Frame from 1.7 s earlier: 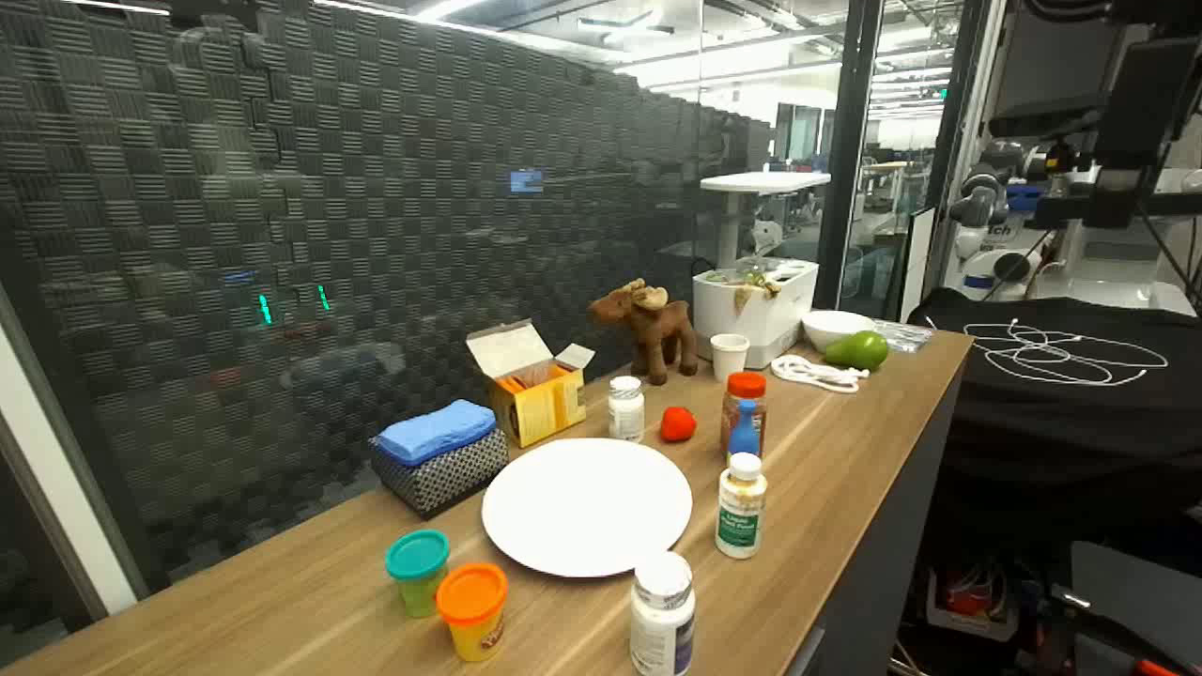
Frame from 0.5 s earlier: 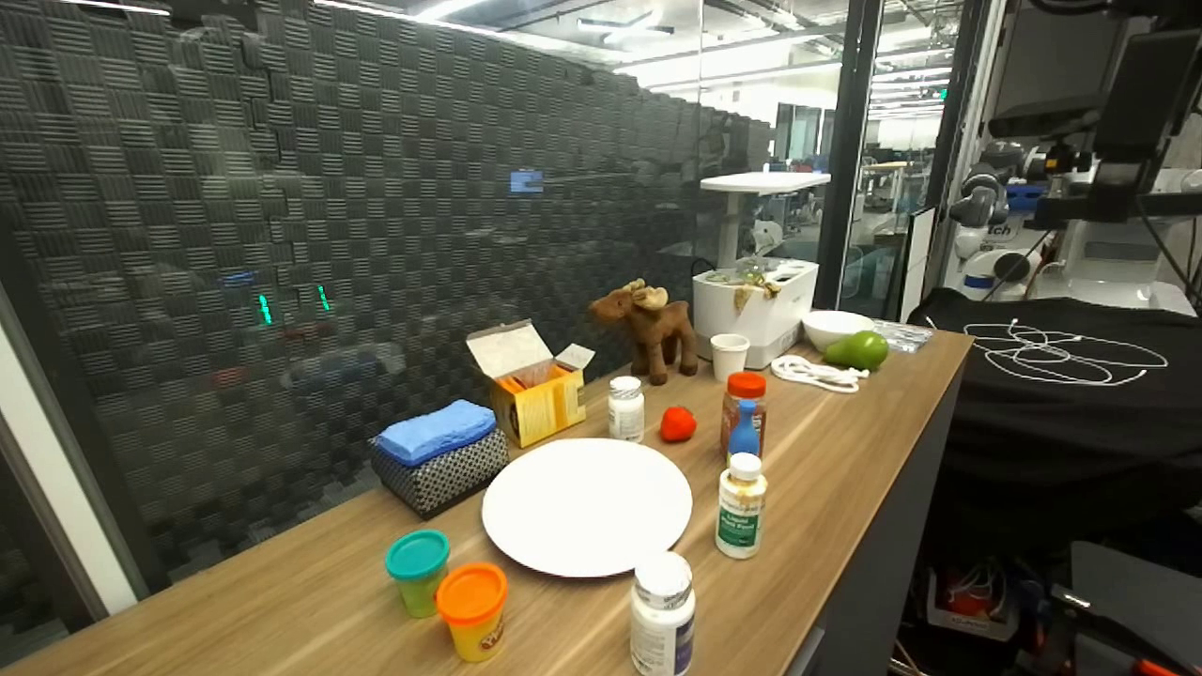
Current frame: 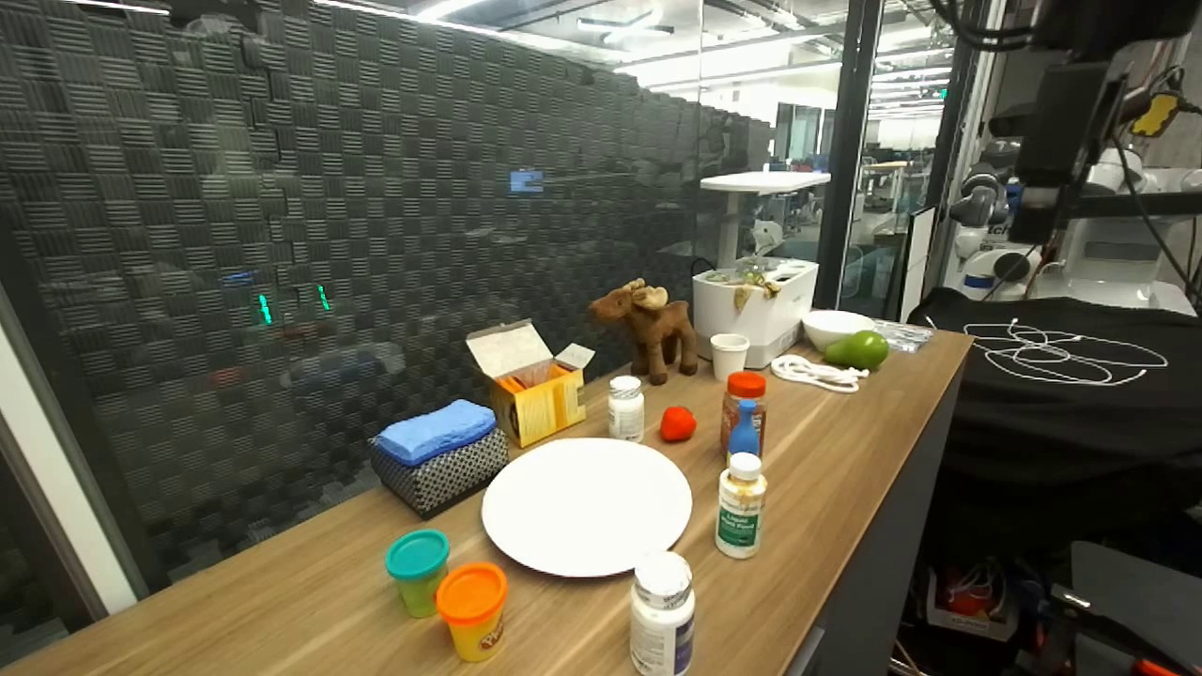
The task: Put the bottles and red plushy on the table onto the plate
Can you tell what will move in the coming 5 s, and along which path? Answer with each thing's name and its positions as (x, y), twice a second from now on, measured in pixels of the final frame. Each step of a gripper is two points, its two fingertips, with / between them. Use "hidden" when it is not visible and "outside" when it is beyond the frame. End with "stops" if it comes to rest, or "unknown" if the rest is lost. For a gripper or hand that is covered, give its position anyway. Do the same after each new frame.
small white pill bottle: (625, 407) (625, 407) (625, 407) (625, 407) (625, 407) (625, 407) (626, 407) (628, 403) (611, 388) (577, 416) (571, 445)
gripper: (1049, 219)/(1024, 243) (879, 279)/(850, 308) (729, 308)/(695, 335) (667, 327)/(630, 351) (649, 349)/(612, 373) (645, 366)/(608, 391) (648, 374)/(617, 396) (637, 387)/(620, 398) (622, 361)/(604, 376) (583, 389)/(564, 407) (579, 421)/(559, 439)

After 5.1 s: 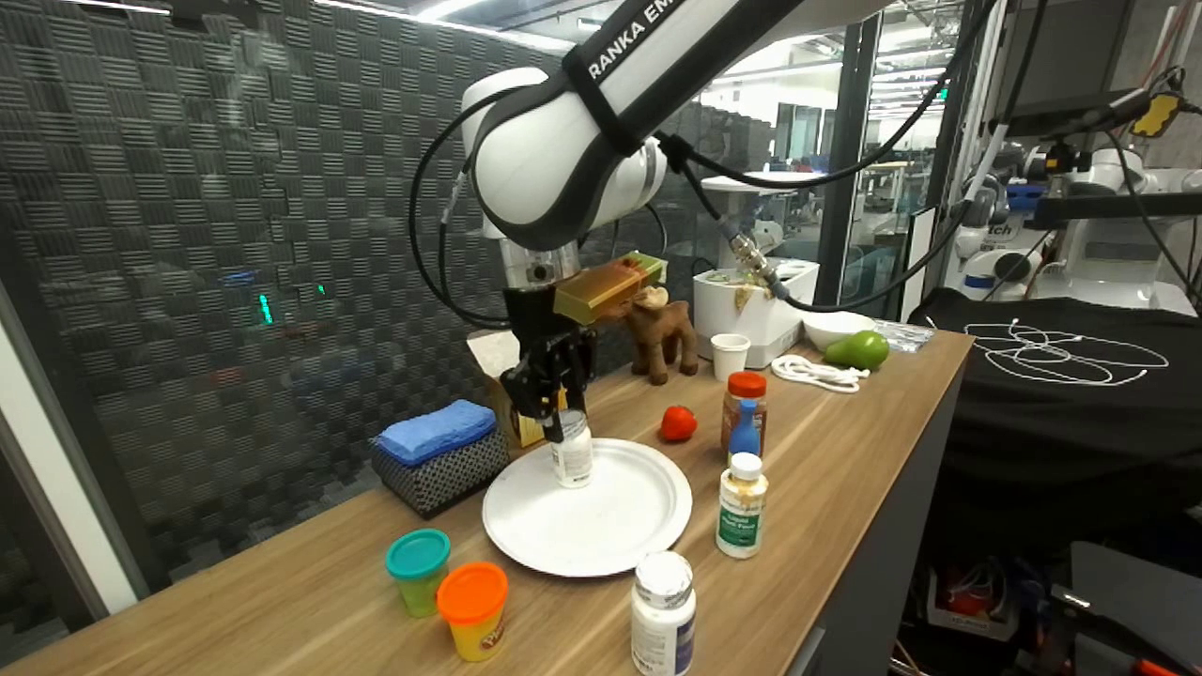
spice jar with red lid: (744, 415) (744, 415) (744, 415) (744, 415) (744, 415) (744, 415) (744, 415) (746, 398) (740, 382) (685, 386) (636, 431)
gripper: (579, 421)/(558, 440) (584, 406)/(546, 433) (626, 334)/(572, 358) (734, 337)/(670, 354) (794, 368)/(725, 383) (796, 369)/(727, 381) (785, 377)/(718, 388) (766, 391)/(730, 396) (764, 350)/(728, 353) (700, 356)/(664, 363) (646, 402)/(612, 414)

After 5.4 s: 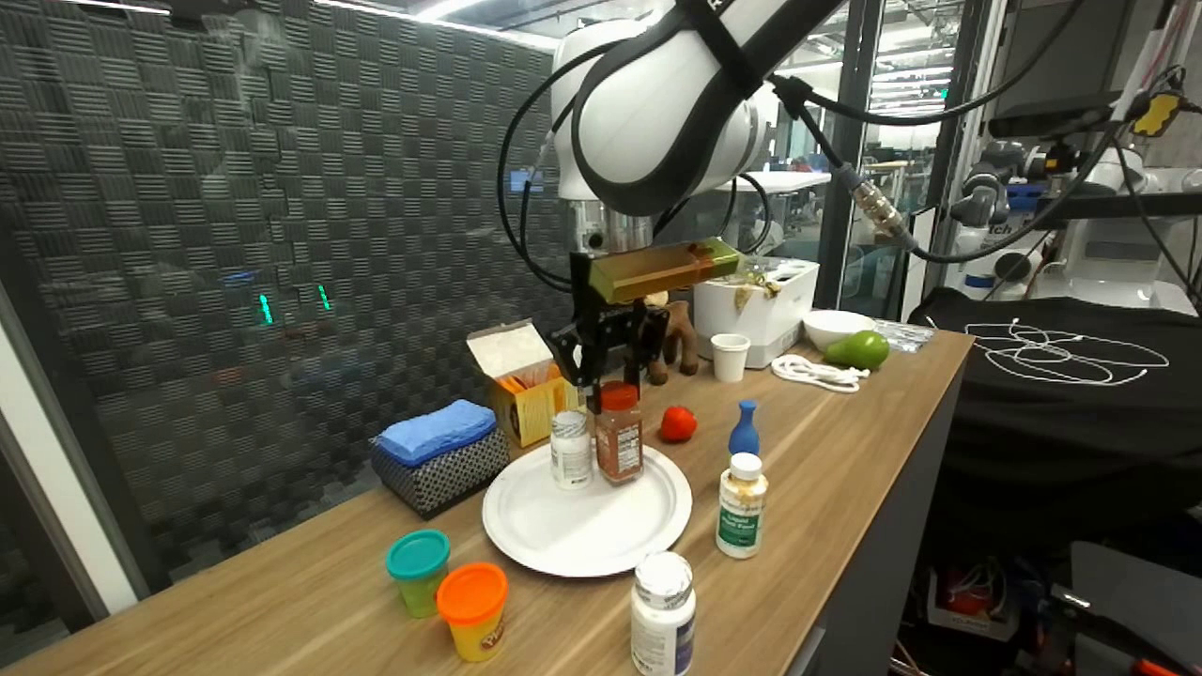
green play-doh tub with teal lid: (419, 573) (419, 573) (419, 573) (419, 573) (419, 573) (419, 573) (420, 573) (429, 554) (455, 496) (489, 450) (534, 442)
gripper: (631, 399)/(598, 411) (633, 405)/(601, 417) (638, 391)/(584, 410) (584, 389)/(513, 420) (518, 474)/(439, 526) (482, 493)/(400, 550) (465, 519)/(382, 580) (445, 540)/(394, 579) (453, 499)/(411, 530) (505, 423)/(470, 448) (552, 422)/(514, 446)

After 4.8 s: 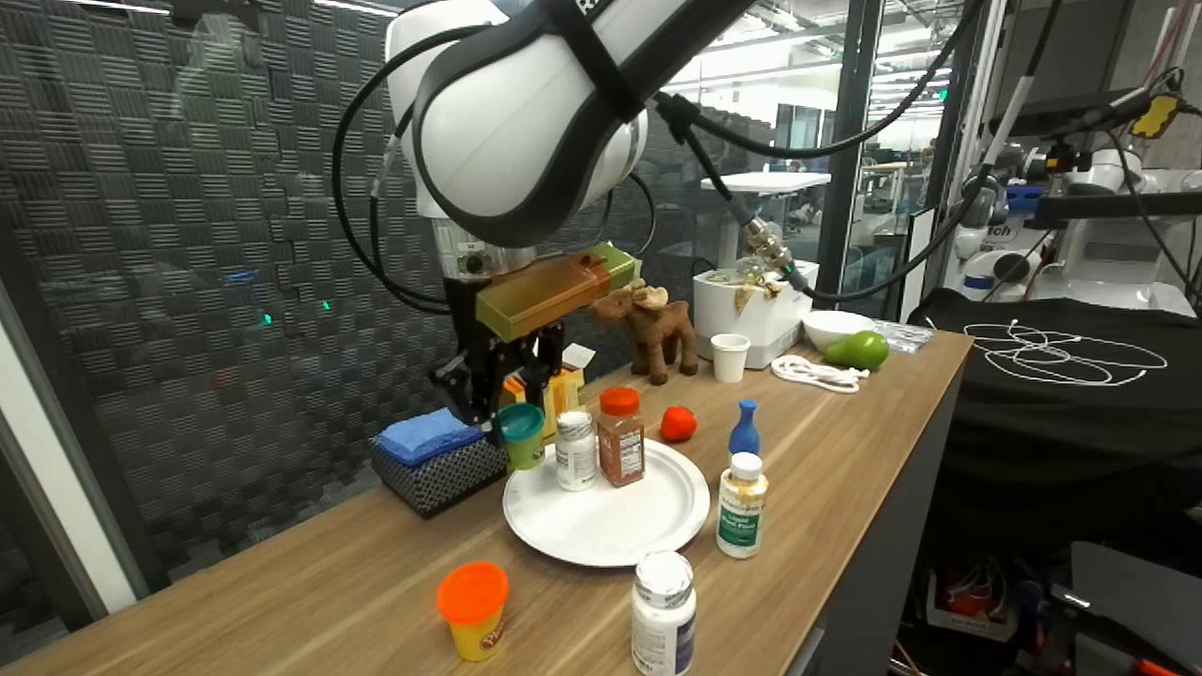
green play-doh tub with teal lid: (520, 436) (556, 451) (553, 458) (550, 474) (552, 492) (552, 492) (552, 492) (552, 492) (552, 492) hidden (552, 492)
gripper: (536, 418)/(499, 442) (575, 434)/(533, 456) (581, 451)/(536, 463) (573, 462)/(528, 467) (579, 479)/(528, 486) (553, 435)/(464, 445) (517, 466)/(406, 489) (532, 536)/(425, 587) (539, 556)/(440, 619) (536, 579)/(442, 651) (494, 579)/(417, 631)

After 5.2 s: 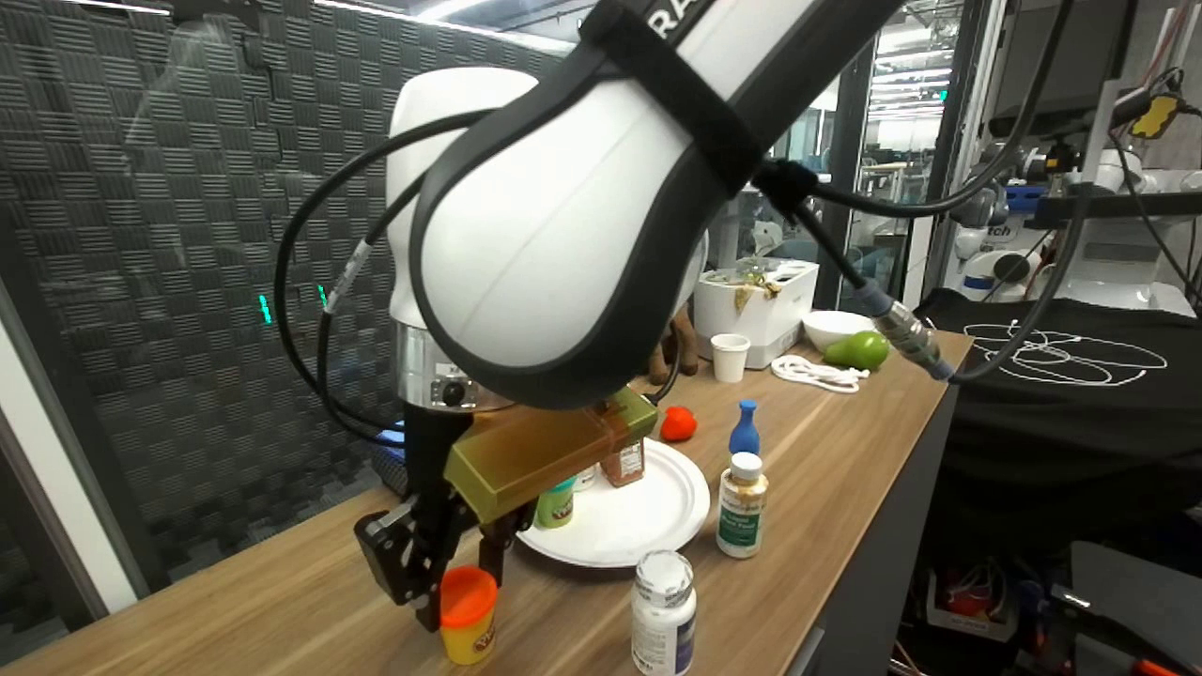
yellow play-doh tub with orange lid: (464, 614) (474, 551) (529, 504) (584, 463) (605, 479) (609, 500) (597, 504) (595, 515) stops
gripper: (486, 584)/(430, 621) (495, 528)/(442, 557) (550, 426)/(503, 442) (601, 442)/(556, 459) (624, 460)/(579, 476) (628, 482)/(583, 498) (615, 483)/(571, 498) (612, 497)/(569, 513) (622, 486)/(544, 514) (650, 446)/(563, 479) (693, 474)/(599, 517)

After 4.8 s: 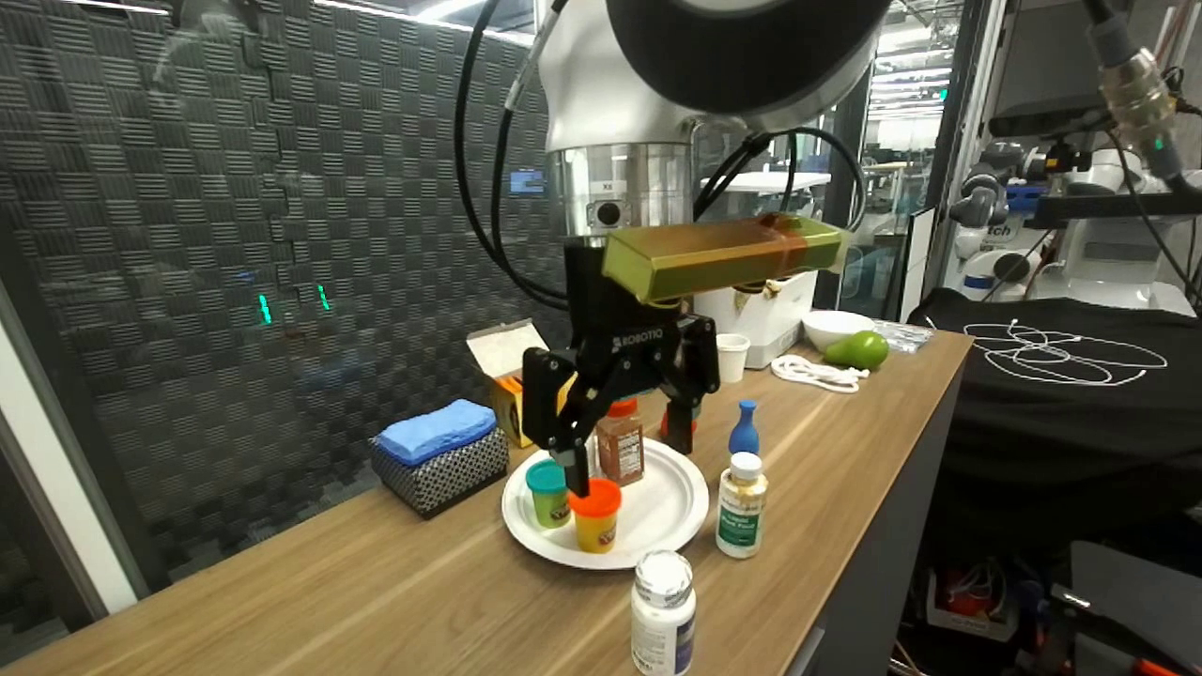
white bottle with purple label: (661, 618) (661, 618) (661, 618) (663, 616) (648, 573) (632, 518) (623, 474) (613, 430) (608, 421) (608, 444) (606, 463)
gripper: (675, 449)/(582, 488) (719, 520)/(627, 571) (720, 548)/(630, 604) (696, 578)/(650, 609) (687, 572)/(646, 599) (655, 442)/(615, 461) (648, 384)/(612, 397) (637, 385)/(602, 397) (632, 404)/(597, 415) (634, 429)/(598, 442) (629, 446)/(594, 458)

